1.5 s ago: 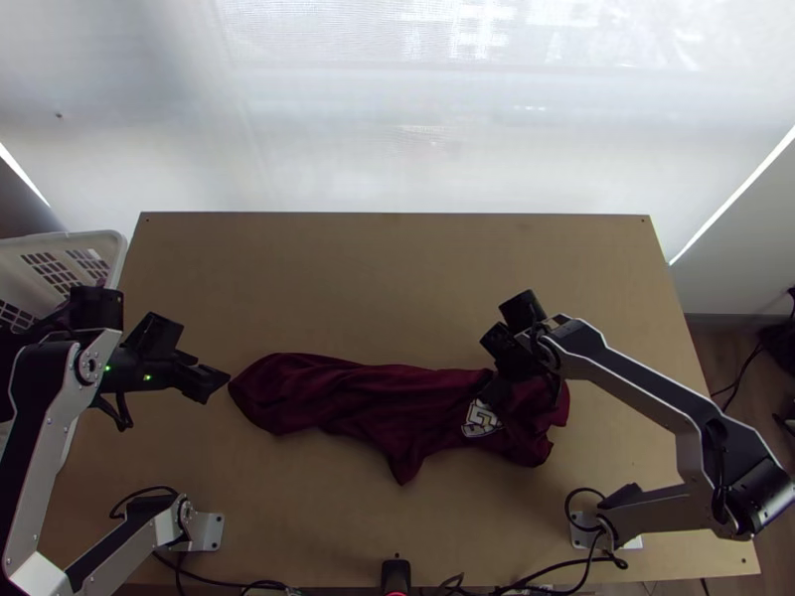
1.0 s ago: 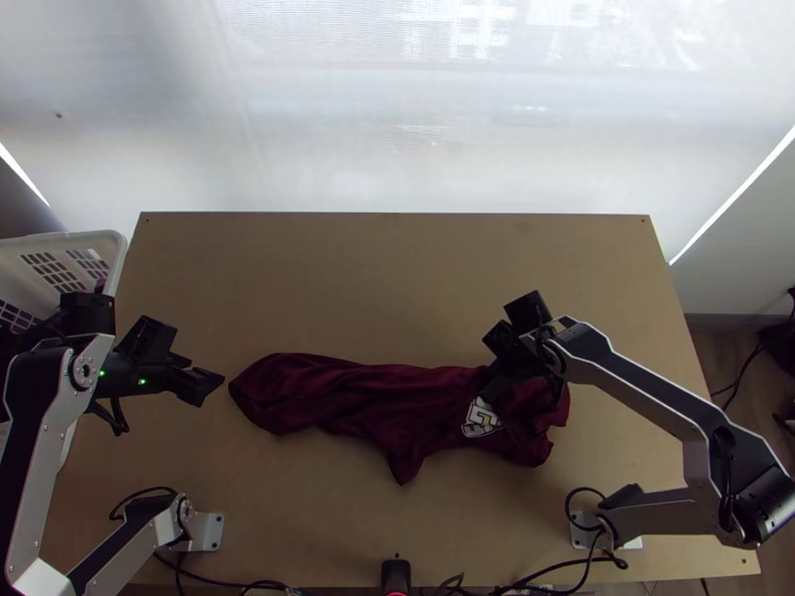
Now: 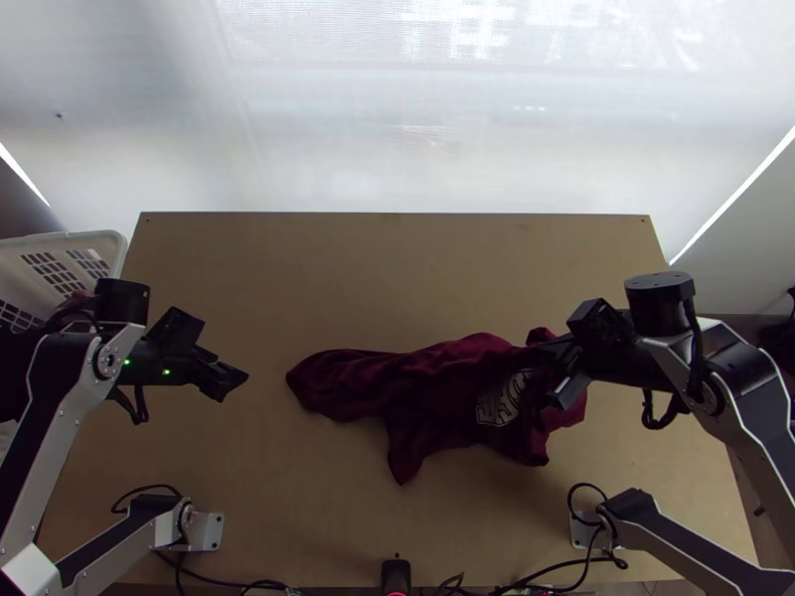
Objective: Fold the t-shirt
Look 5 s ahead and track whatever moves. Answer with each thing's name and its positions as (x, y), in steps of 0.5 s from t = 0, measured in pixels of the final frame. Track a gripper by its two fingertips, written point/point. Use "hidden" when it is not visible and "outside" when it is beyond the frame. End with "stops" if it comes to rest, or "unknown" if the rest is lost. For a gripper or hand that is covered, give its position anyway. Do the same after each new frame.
maroon t-shirt: (440, 395) (440, 397) (441, 399) (443, 395) (444, 393) (445, 392) (445, 391) (445, 391) (440, 389) (419, 375) (391, 347)
robot's left gripper: (214, 361)/(246, 380) (321, 366)/(344, 401) (431, 352)/(448, 398) (480, 382)/(496, 430) (492, 391)/(506, 438) (476, 371)/(489, 417) (461, 357)/(474, 398) (459, 368)/(459, 368) (426, 331)/(426, 331) (354, 283)/(354, 283) (215, 229)/(215, 229)

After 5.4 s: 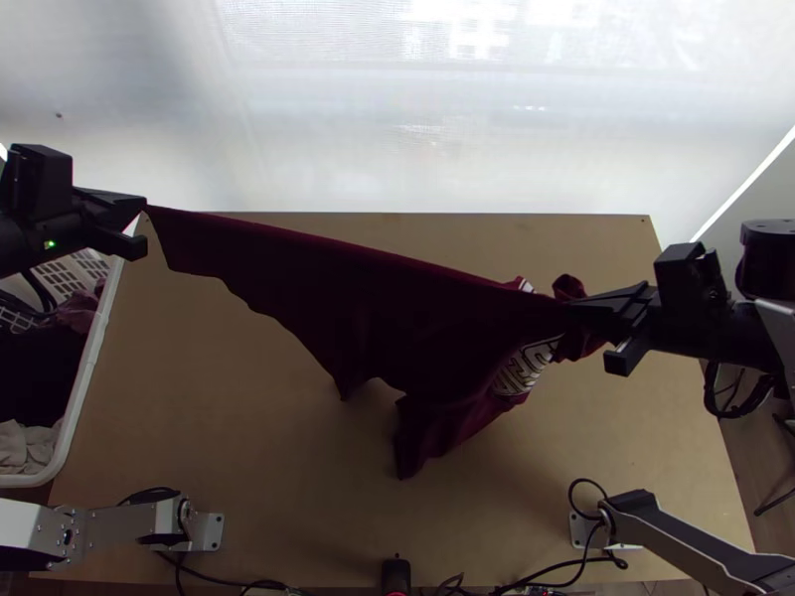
maroon t-shirt: (379, 320) (356, 345) (373, 383) (392, 406) (394, 408) (383, 404) (377, 402) (374, 401) (367, 394) (358, 385) (355, 385)
robot's left gripper: (139, 204)/(139, 204) (160, 211)/(160, 211) (262, 279)/(262, 279) (268, 338)/(268, 338) (241, 337)/(241, 337) (212, 330)/(212, 330) (200, 334)/(200, 334) (197, 337)/(197, 337) (177, 329)/(177, 329) (107, 297)/(107, 297) (72, 289)/(72, 289)
robot's right gripper: (572, 303)/(572, 302) (514, 393)/(514, 393) (475, 414)/(475, 414) (462, 431)/(470, 419) (473, 423)/(494, 397) (494, 434)/(515, 410) (477, 423)/(495, 400) (468, 423)/(473, 414) (489, 401)/(489, 401) (542, 386)/(543, 385) (539, 409)/(539, 409)

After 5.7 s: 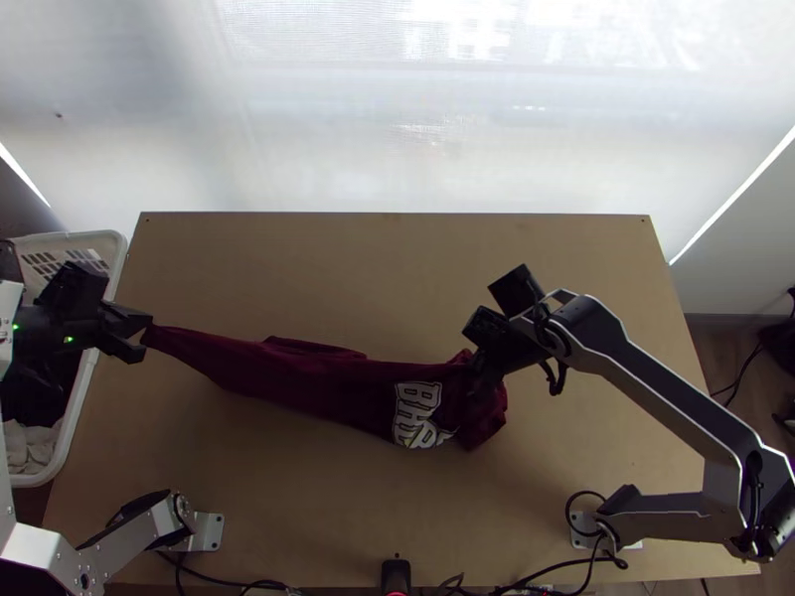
maroon t-shirt: (350, 385) (339, 379) (340, 389) (338, 389) (338, 389) (338, 389) (335, 384) (335, 348) (338, 303) (347, 295) (349, 331)
robot's left gripper: (151, 321)/(151, 321) (161, 338)/(161, 338) (156, 344)/(156, 344) (147, 348)/(147, 348) (144, 350)/(144, 350) (143, 349)/(143, 349) (138, 345)/(138, 345) (96, 286)/(96, 286) (72, 219)/(72, 219) (51, 200)/(51, 200) (51, 252)/(51, 252)
robot's right gripper: (463, 373)/(463, 372) (434, 350)/(435, 349) (448, 385)/(466, 354) (439, 406)/(456, 374) (420, 394)/(434, 367) (422, 388)/(426, 379) (427, 360)/(428, 360) (470, 307)/(471, 306) (546, 238)/(547, 237) (602, 237)/(603, 237) (625, 266)/(626, 266)

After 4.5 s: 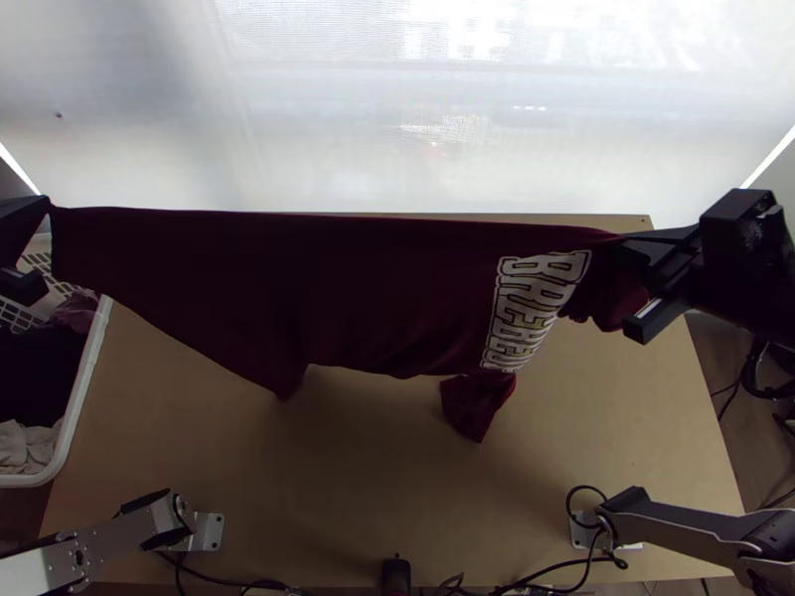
maroon t-shirt: (347, 295) (349, 331) (361, 361) (359, 359) (353, 351) (352, 344) (370, 342) (385, 341) (387, 341) (389, 343) (390, 350)
robot's left gripper: (51, 200)/(51, 200) (51, 252)/(51, 252) outside outside outside (105, 221)/(105, 221) (201, 221)/(201, 221) (228, 226)/(228, 226) (237, 229)/(237, 229) (245, 236)/(245, 236) (254, 239)/(254, 239)
robot's right gripper: (602, 237)/(603, 237) (625, 266)/(626, 266) (722, 262)/(723, 261) outside (696, 302)/(698, 301) (572, 265)/(573, 265) (540, 246)/(541, 246) (521, 237)/(521, 236) (512, 227)/(513, 226) (495, 243)/(496, 243) (496, 250)/(496, 250)

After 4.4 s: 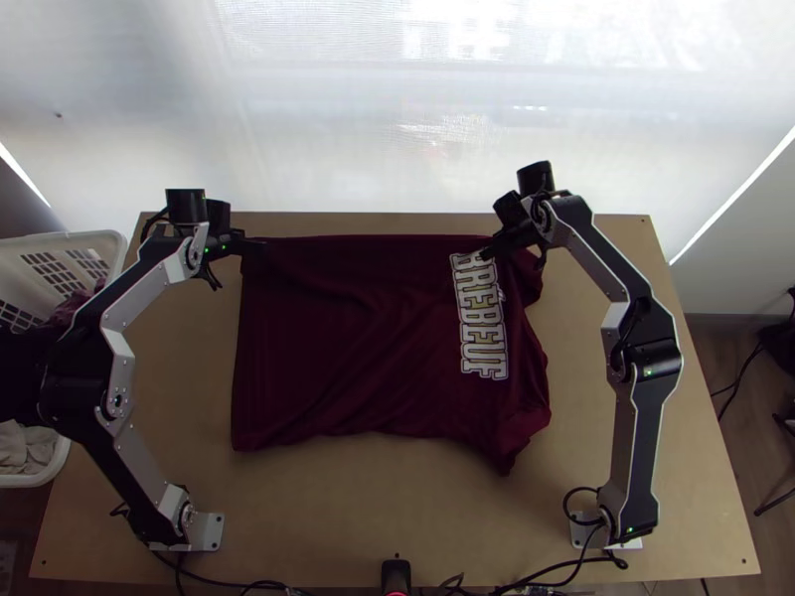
maroon t-shirt: (389, 341) (390, 349) (392, 357) (393, 363) (393, 368) stops
robot's left gripper: (243, 235)/(243, 235) (253, 241)/(253, 241) (258, 253)/(258, 253) (247, 286)/(247, 286) (247, 319)/(247, 319) (255, 338)/(255, 338) (252, 339)/(265, 346) (231, 327)/(265, 345) (217, 339)/(255, 361) (227, 409)/(254, 442) (238, 421)/(252, 462)
robot's right gripper: (498, 240)/(499, 239) (493, 251)/(494, 250) (502, 256)/(502, 256) (511, 298)/(512, 297) (512, 329)/(512, 329) (513, 357)/(513, 357) (505, 361)/(509, 357) (498, 359)/(530, 338) (505, 375)/(539, 349) (520, 446)/(549, 411) (525, 470)/(550, 432)

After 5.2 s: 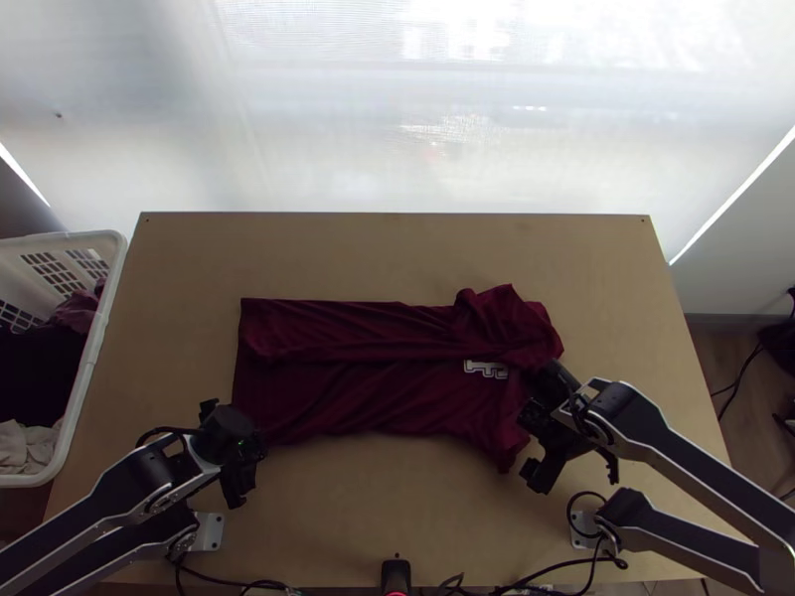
maroon t-shirt: (395, 370) (395, 370) (395, 370) (395, 370) (395, 369) (395, 359) (396, 352) (397, 347) (398, 342) stops
robot's left gripper: (243, 420)/(254, 461) (245, 415)/(255, 456) (246, 415)/(255, 452) (252, 432)/(253, 437) (248, 434)/(248, 434) (230, 410)/(230, 410) (233, 360)/(233, 360) (253, 322)/(253, 322) (241, 321)/(241, 321) (253, 322)/(253, 322) (261, 321)/(261, 321)
robot's right gripper: (524, 475)/(547, 435) (512, 467)/(531, 426) (501, 463)/(516, 423) (505, 452)/(508, 441) (511, 450)/(511, 450) (527, 431)/(527, 431) (517, 380)/(517, 380) (509, 340)/(509, 340) (525, 332)/(525, 332) (518, 324)/(518, 324) (512, 328)/(512, 328)

